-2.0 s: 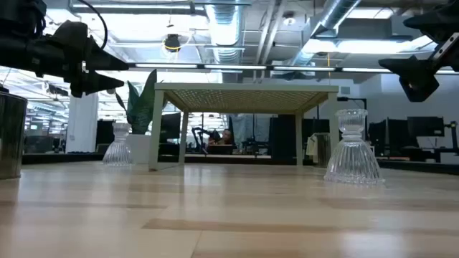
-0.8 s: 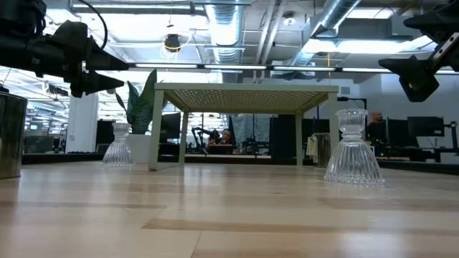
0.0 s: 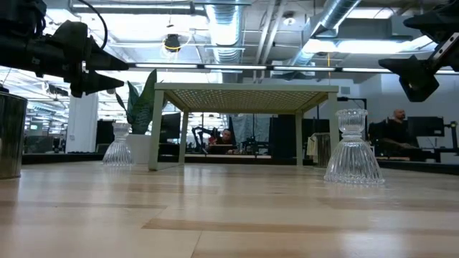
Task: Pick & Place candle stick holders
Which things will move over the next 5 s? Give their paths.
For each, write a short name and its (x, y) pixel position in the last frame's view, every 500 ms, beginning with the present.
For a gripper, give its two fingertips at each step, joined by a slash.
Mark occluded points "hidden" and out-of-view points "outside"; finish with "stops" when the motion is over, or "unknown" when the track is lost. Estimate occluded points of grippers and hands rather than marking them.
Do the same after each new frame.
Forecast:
left gripper: (129, 67)/(125, 84) (130, 60)/(125, 82) (128, 35)/(126, 65) (121, 16)/(125, 48) (121, 14)/(125, 47) (115, 1)/(121, 36) stops
right gripper: (403, 23)/(378, 62) (403, 23)/(378, 62) (409, 0)/(379, 46) (389, 9)/(373, 54) (377, 17)/(368, 58) (369, 9)/(377, 29) outside outside outside outside outside

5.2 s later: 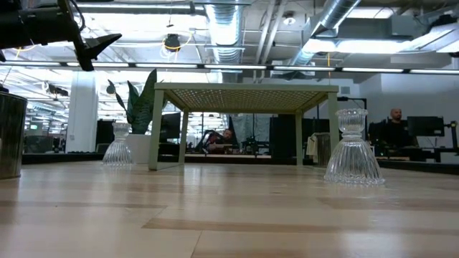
right gripper: outside (341, 34)/(331, 32) (329, 80)/(323, 77) (327, 99)/(322, 97) (331, 109)/(324, 106) (327, 120)/(321, 118) (328, 117)/(321, 115) (320, 66)/(319, 77) (320, 49)/(326, 61) (332, 71)/(343, 71) (335, 97)/(346, 94)

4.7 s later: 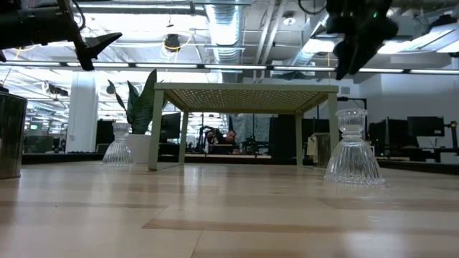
left gripper: (115, 0)/(122, 34) (115, 0)/(122, 34) (115, 0)/(122, 34) (118, 3)/(125, 38) (123, 9)/(129, 43) (123, 8)/(129, 42) (123, 7)/(129, 41) stops
right gripper: (337, 80)/(350, 75) (334, 109)/(344, 107) (328, 123)/(335, 124) (323, 129)/(329, 129) (320, 134)/(327, 133) (324, 137)/(330, 136) (326, 137)/(332, 136) (325, 133)/(331, 132) (324, 129)/(331, 129) (328, 134)/(333, 133) (328, 135)/(334, 134)

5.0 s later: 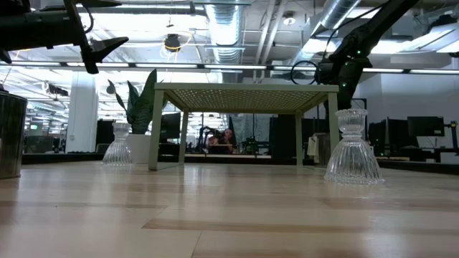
right gripper: (328, 135)/(334, 134) (328, 135)/(334, 134) (328, 135)/(334, 134) (327, 132)/(332, 132) (322, 132)/(329, 131) (322, 130)/(331, 130) (325, 128)/(335, 128) (327, 125)/(339, 126) (324, 125)/(336, 125) (326, 130)/(336, 130) (327, 136)/(335, 136)

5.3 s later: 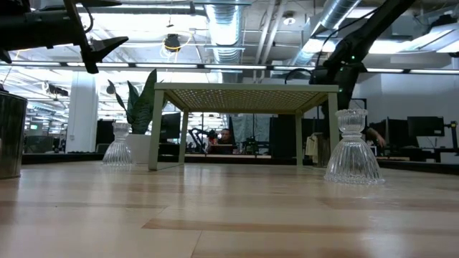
shiny metal cup with paper tag: (321, 150) (321, 150) (324, 140) (311, 92) (286, 73) (263, 72) (241, 77) (239, 77) (238, 77) (230, 77) (216, 77)
right gripper: (325, 141)/(333, 139) (324, 142)/(330, 140) (326, 132)/(331, 130) (308, 87)/(313, 86) (283, 68)/(289, 67) (260, 68)/(266, 67) (245, 66)/(252, 66) (252, 34)/(255, 45) (266, 57)/(269, 64) (250, 80)/(254, 81) (239, 75)/(243, 75)

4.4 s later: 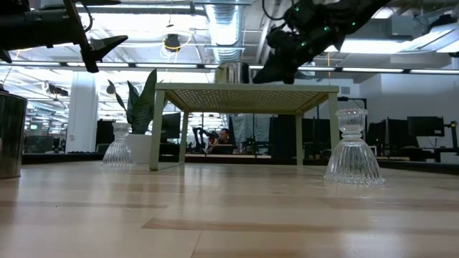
shiny metal cup with paper tag: (232, 77) (219, 77) (206, 77) (204, 77) stops
right gripper: (252, 81)/(257, 82) (241, 76)/(245, 76) (229, 70)/(234, 71) (209, 74)/(213, 76) (206, 77)/(210, 79) (215, 78)/(219, 79) (219, 79)/(223, 80) (238, 67)/(242, 68) (269, 51)/(272, 52) outside outside

